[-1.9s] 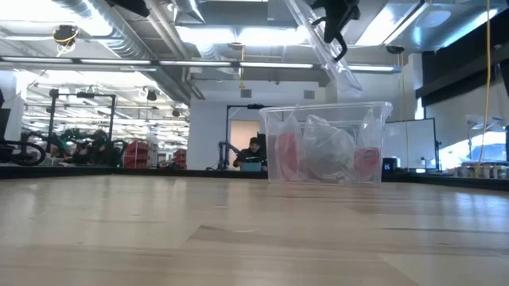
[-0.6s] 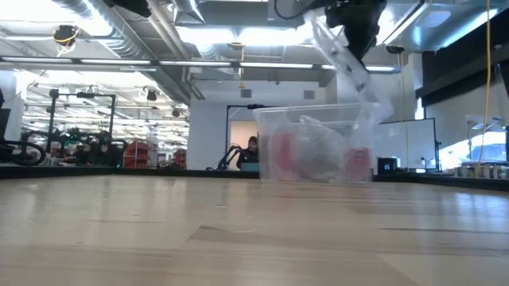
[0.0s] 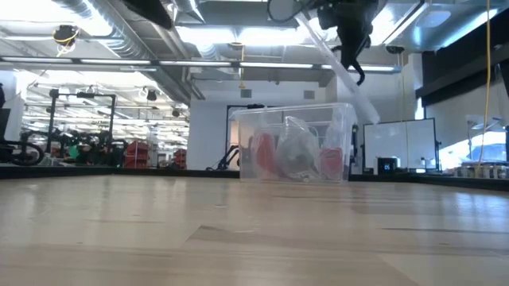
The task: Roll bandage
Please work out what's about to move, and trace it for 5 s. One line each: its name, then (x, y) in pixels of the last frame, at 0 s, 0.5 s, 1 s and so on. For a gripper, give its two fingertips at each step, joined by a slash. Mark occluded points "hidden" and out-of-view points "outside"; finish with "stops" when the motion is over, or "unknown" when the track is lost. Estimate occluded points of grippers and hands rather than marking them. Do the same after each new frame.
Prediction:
clear plastic lid: (337, 68) (325, 64) (316, 69) (302, 85) (286, 99) (274, 106) (269, 106) (269, 106) (269, 106) (271, 108) (272, 109)
clear plastic bin with bagged items: (294, 143) (289, 143) (290, 144) (289, 145) (281, 144) (273, 143) stops
robot's left gripper: (170, 26)/(170, 24) (208, 108)/(208, 109) (237, 145)/(236, 147) (236, 147)/(235, 149) (205, 113)/(204, 114) (195, 77)/(194, 78) (195, 77)/(195, 77) (199, 75)/(199, 76) (200, 89)/(200, 89) (201, 88)/(201, 88) (223, 68)/(224, 68)
robot's right gripper: (343, 70)/(344, 71) (334, 65)/(335, 66) (318, 68)/(318, 69) (296, 88)/(297, 88) (279, 96)/(280, 96) (258, 111)/(259, 111) (256, 104)/(257, 104) (283, 85)/(282, 85) (290, 105)/(290, 103) (289, 116)/(289, 113) (294, 93)/(295, 93)

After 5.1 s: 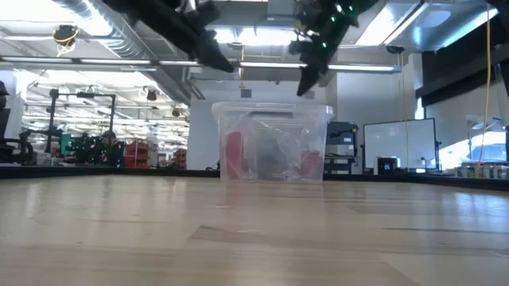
robot's left gripper: (229, 68)/(231, 68) (223, 119)/(225, 120) (228, 104)/(230, 105) (233, 25)/(233, 25) (176, 18)/(176, 18) (159, 42)/(159, 42) (134, 50)/(134, 50) (129, 57)/(129, 57) (129, 64)/(129, 64) stops
robot's right gripper: (297, 92)/(298, 92) (296, 125)/(299, 126) (296, 117)/(299, 117) (309, 27)/(309, 31) (368, 19)/(367, 22) (386, 42)/(386, 43) (399, 74)/(398, 74) (410, 62)/(409, 63) stops

